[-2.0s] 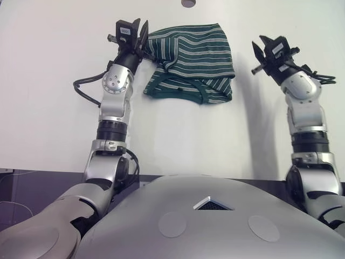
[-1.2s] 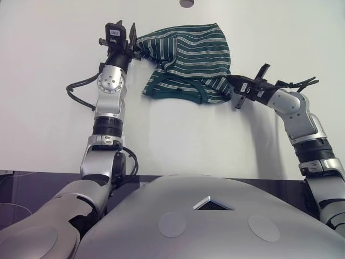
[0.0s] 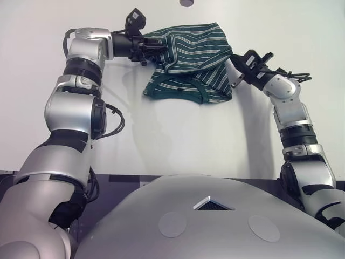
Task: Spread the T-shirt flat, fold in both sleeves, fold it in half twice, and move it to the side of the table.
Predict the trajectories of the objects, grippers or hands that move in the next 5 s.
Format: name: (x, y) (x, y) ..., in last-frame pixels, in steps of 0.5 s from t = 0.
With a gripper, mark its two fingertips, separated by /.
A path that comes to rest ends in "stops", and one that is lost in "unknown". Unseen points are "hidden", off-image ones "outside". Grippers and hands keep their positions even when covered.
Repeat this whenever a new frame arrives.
green striped T-shirt: (190, 63) (185, 40) (181, 16) (161, 5) (183, 44) (190, 120) (190, 122) (190, 122) (191, 123) (190, 123) (189, 121)
left gripper: (167, 47)/(168, 50) outside outside outside outside (159, 171)/(159, 174) (161, 68)/(167, 75) (156, 67)/(159, 70) (166, 85)/(164, 91) (153, 80)/(156, 84) (161, 83)/(163, 87)
right gripper: (229, 57)/(231, 54) outside outside outside outside (241, 173)/(243, 166) (214, 52)/(222, 45) (219, 71)/(227, 59) (224, 77)/(232, 64) stops

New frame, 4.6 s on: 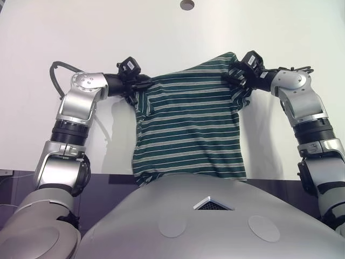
green striped T-shirt: (190, 123) (188, 120) (186, 118) (185, 108) (183, 97) (183, 90) (187, 90) (191, 89) (197, 81) stops
left gripper: (151, 79)/(154, 83) (164, 85)/(166, 88) (176, 91)/(177, 94) (176, 97)/(176, 100) (173, 104)/(172, 107) (166, 96)/(166, 99) (155, 64)/(156, 67) (144, 33)/(147, 36) (140, 2)/(145, 2) (129, 13)/(132, 14) (130, 26)/(133, 28)
right gripper: (222, 77)/(231, 65) (222, 75)/(232, 63) (223, 74)/(233, 61) (219, 76)/(228, 63) (215, 80)/(222, 66) (215, 79)/(222, 64) (219, 71)/(229, 57) (224, 63)/(236, 49) (251, 43)/(256, 39) (252, 44)/(255, 41) (237, 34)/(241, 31)

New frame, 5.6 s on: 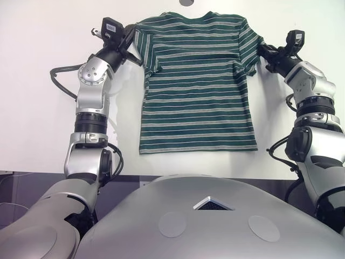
green striped T-shirt: (197, 81) (195, 83) (195, 84) (195, 87) (197, 90) (199, 89) (199, 89) (199, 89) (198, 68) (198, 54) (196, 56)
left gripper: (133, 25)/(136, 27) (134, 26)/(138, 29) (142, 49)/(146, 53) (143, 89)/(146, 95) (139, 131)/(137, 140) (150, 134)/(147, 140) (158, 133)/(155, 137) (159, 128)/(159, 133) (149, 54)/(150, 59) (143, 12)/(144, 16) (143, 32)/(144, 35)
right gripper: (258, 49)/(261, 44) (230, 48)/(234, 44) (233, 73)/(240, 62) (244, 107)/(252, 89) (249, 137)/(251, 115) (249, 125)/(252, 106) (250, 130)/(251, 111) (247, 136)/(246, 128) (245, 83)/(246, 78) (247, 28)/(251, 23) (246, 20)/(249, 17)

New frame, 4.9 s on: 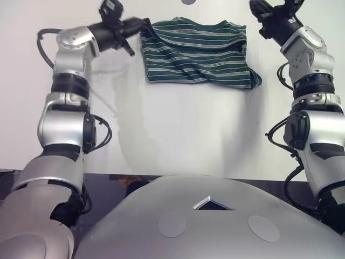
green striped T-shirt: (198, 54) (188, 64) (181, 80) (181, 78) (181, 77) (178, 85) (172, 94) (173, 96) (184, 87) (194, 79) (198, 77)
left gripper: (145, 21)/(147, 23) (133, 79)/(133, 82) (140, 79)/(139, 81) (169, 96)/(169, 99) (171, 96)/(171, 99) (162, 88)/(161, 91) (150, 78)/(149, 81) (145, 76)/(144, 79) (149, 85)/(147, 90) (153, 94)/(150, 101) (160, 83)/(158, 90)
right gripper: (250, 3)/(254, 0) (228, 87)/(229, 84) (182, 66)/(184, 63) (169, 76)/(170, 72) (197, 60)/(198, 56) (197, 57)/(199, 53) (190, 57)/(192, 53) (190, 66)/(191, 61) (197, 90)/(196, 80) (205, 114)/(202, 99) (215, 108)/(213, 96)

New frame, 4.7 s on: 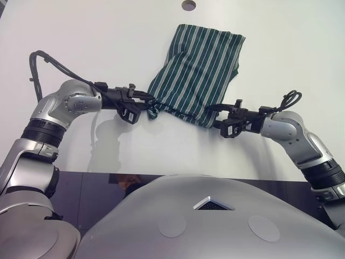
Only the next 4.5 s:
green striped T-shirt: (198, 76) (198, 79) (206, 80) (249, 75) (291, 71) (335, 83) (343, 100) stops
left gripper: (154, 98)/(151, 106) (163, 73)/(162, 80) (169, 51)/(169, 57) (163, 44)/(164, 48) (157, 37)/(158, 40) (151, 34)/(154, 35) (136, 26)/(139, 25) (145, 27)/(148, 26) (148, 28)/(150, 28) (144, 19)/(147, 18)
right gripper: (208, 123)/(205, 107) (220, 98)/(219, 89) (236, 77)/(237, 72) (267, 68)/(271, 64) (299, 60)/(304, 56) outside (295, 22)/(298, 22) (276, 22)/(279, 23) (260, 30)/(263, 31) (252, 25)/(256, 26)

